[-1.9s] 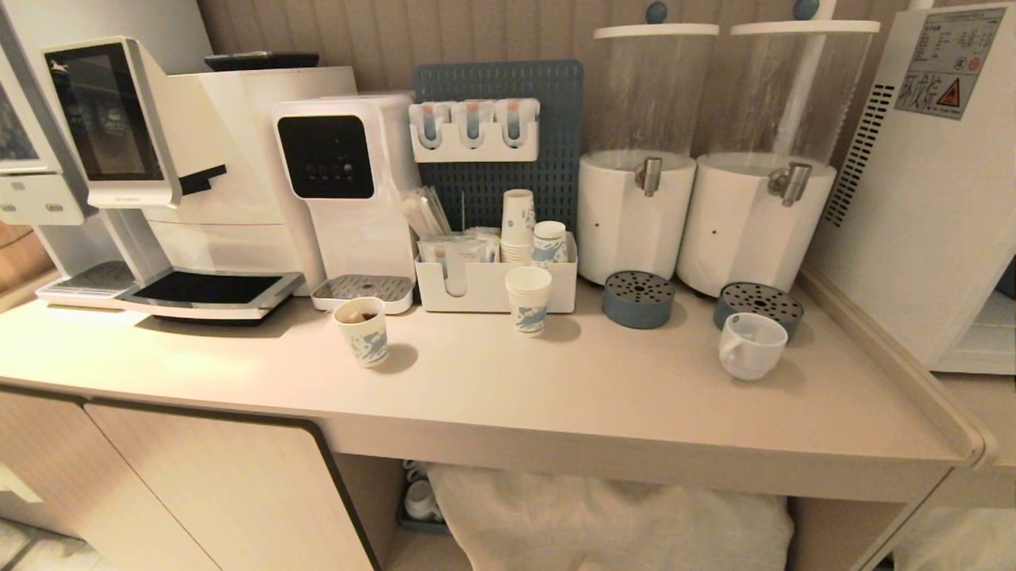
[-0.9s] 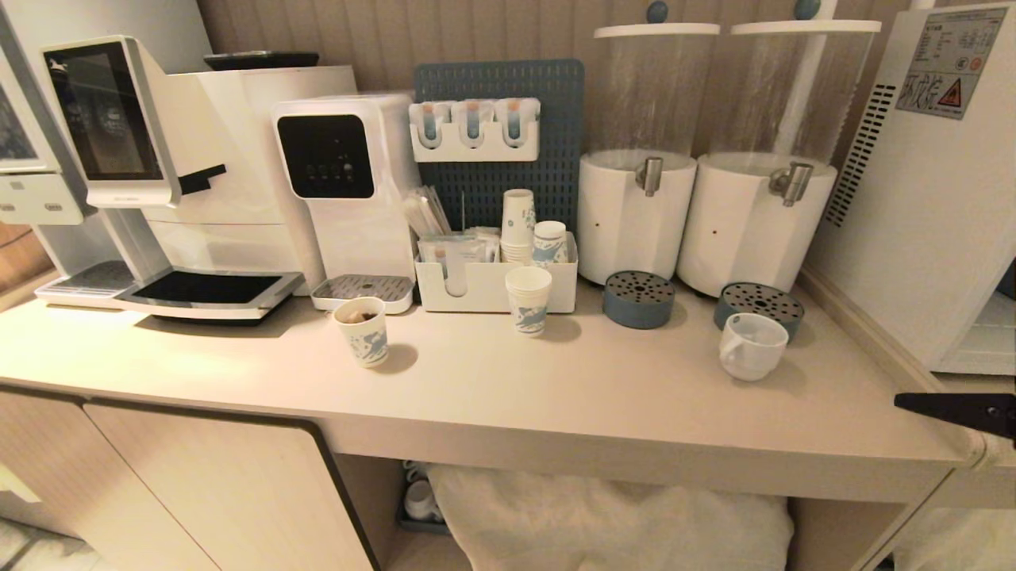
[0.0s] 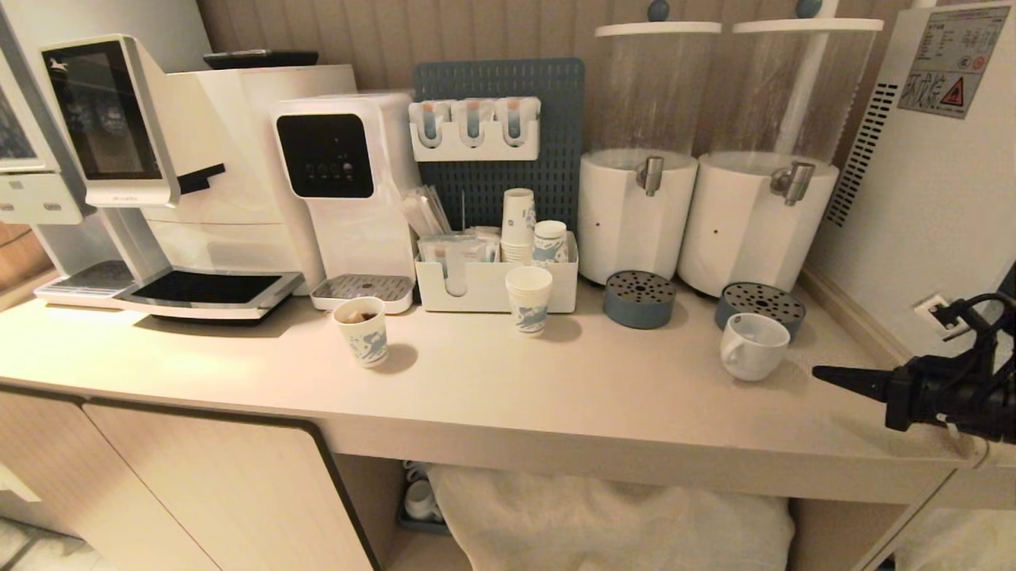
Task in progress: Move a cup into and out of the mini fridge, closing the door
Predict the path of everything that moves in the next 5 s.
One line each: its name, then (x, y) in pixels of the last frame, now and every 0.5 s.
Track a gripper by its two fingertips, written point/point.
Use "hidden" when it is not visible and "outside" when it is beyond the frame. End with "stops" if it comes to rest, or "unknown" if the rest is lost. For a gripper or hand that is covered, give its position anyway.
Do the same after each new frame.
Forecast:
robot's right gripper: (814, 379)/(815, 379) (787, 386)/(794, 383) (778, 393)/(800, 383) (755, 378)/(783, 363) (740, 376)/(769, 358) (735, 368)/(764, 350) (724, 364)/(753, 346) (714, 362)/(742, 344) stops

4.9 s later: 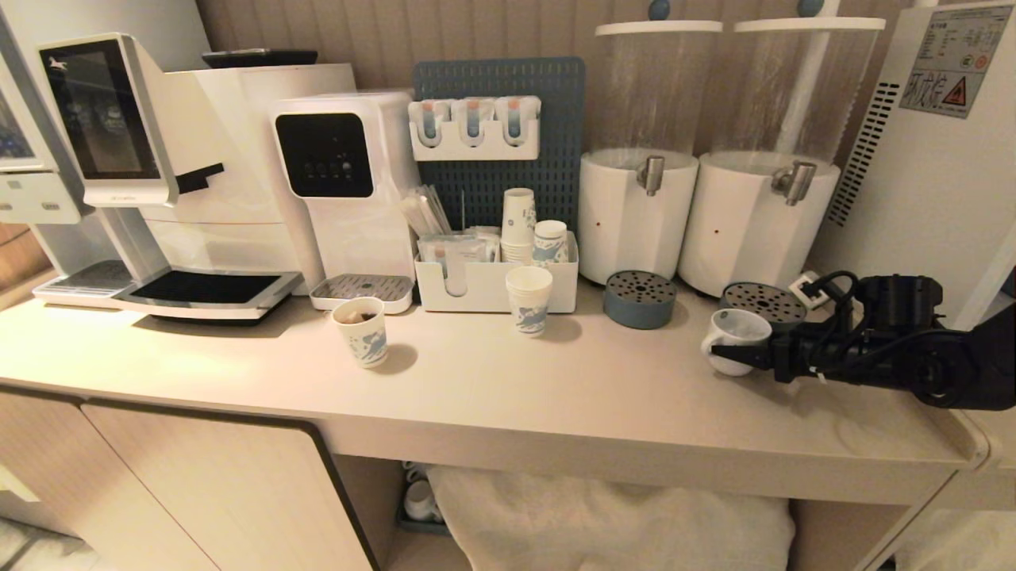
white ceramic mug: (735, 341) (757, 338) (825, 330) (876, 343) hidden hidden hidden hidden hidden hidden hidden
robot's right gripper: (715, 359)/(738, 346) (732, 351)/(756, 340) (790, 345)/(815, 332) (835, 363)/(857, 345) (914, 394)/(927, 363) (1014, 504)/(1002, 435) outside outside outside outside outside

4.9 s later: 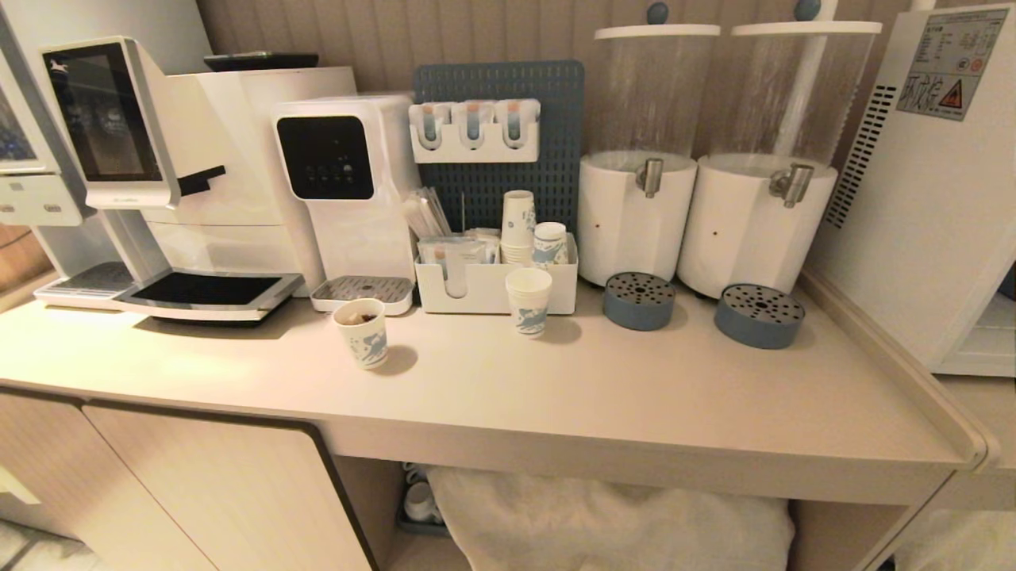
robot's right gripper: outside outside outside outside outside outside outside outside outside outside (942, 291)/(1010, 309)

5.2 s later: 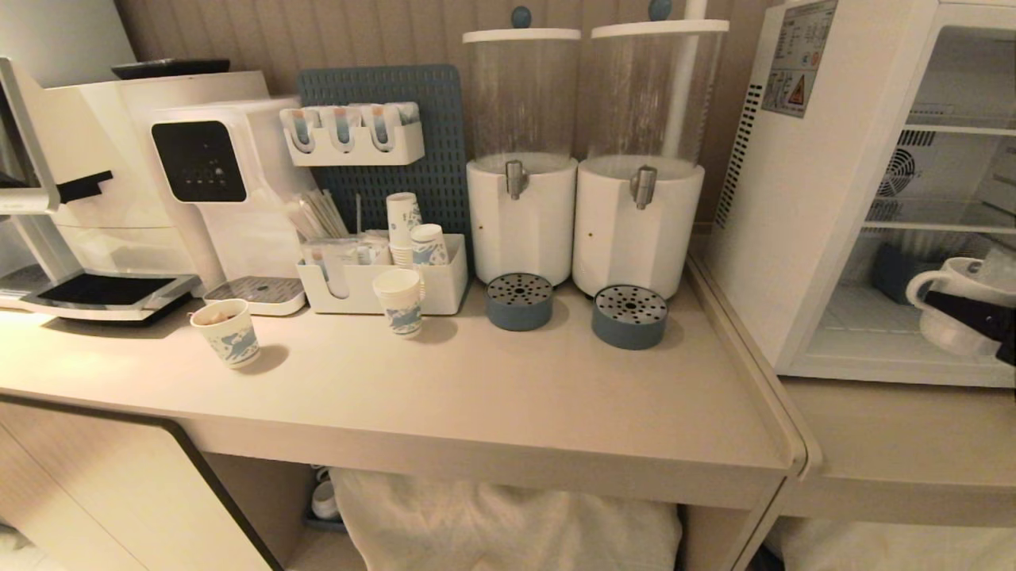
white ceramic mug: (968, 308) (934, 317) (902, 307) (873, 296) (859, 286) (848, 282) (845, 280) stops
robot's right gripper: (924, 307)/(983, 318) (891, 322)/(940, 324) (854, 309)/(896, 311) (837, 298)/(878, 300) (818, 284)/(857, 285) (795, 286)/(834, 288) (792, 284)/(830, 286) (791, 290)/(829, 291) (791, 298)/(829, 301) (791, 305)/(830, 308) (789, 308)/(831, 311)

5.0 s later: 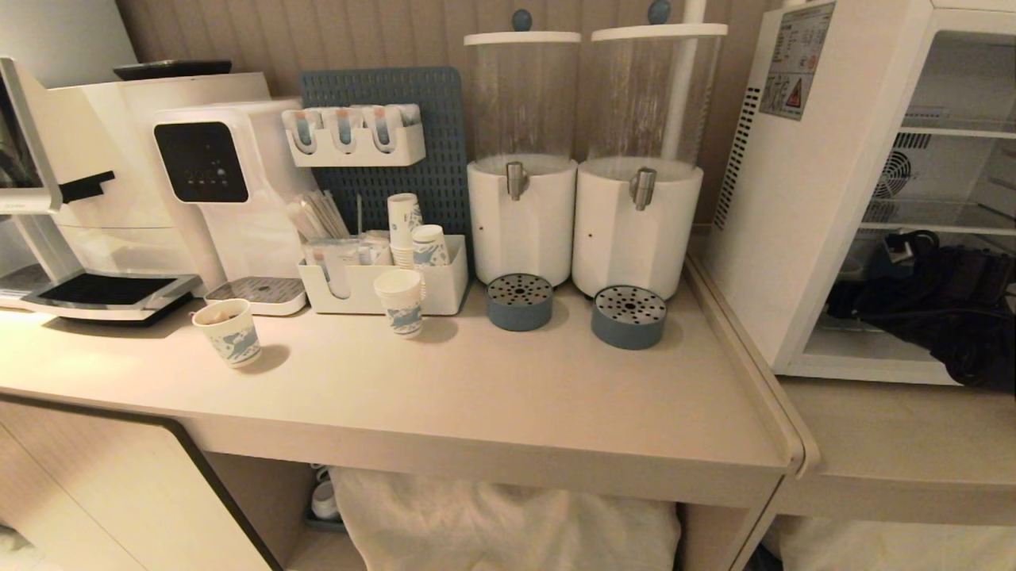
robot's right gripper: (789, 308)/(831, 311) (789, 317)/(833, 321) (790, 316)/(840, 320) (791, 317)/(844, 320) (810, 320)/(862, 324) (860, 330)/(898, 333) (924, 344)/(926, 344) (992, 387)/(993, 387) outside outside outside

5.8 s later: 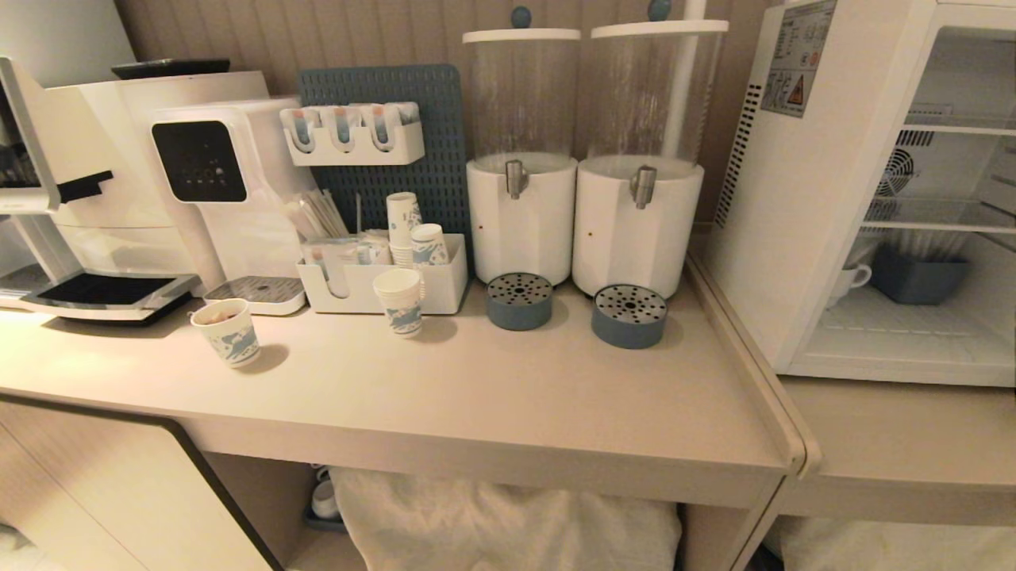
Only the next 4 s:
white ceramic mug: (837, 281) (814, 267) (791, 254) (770, 241) (756, 241) (701, 240) (648, 239) (601, 240) (568, 241)

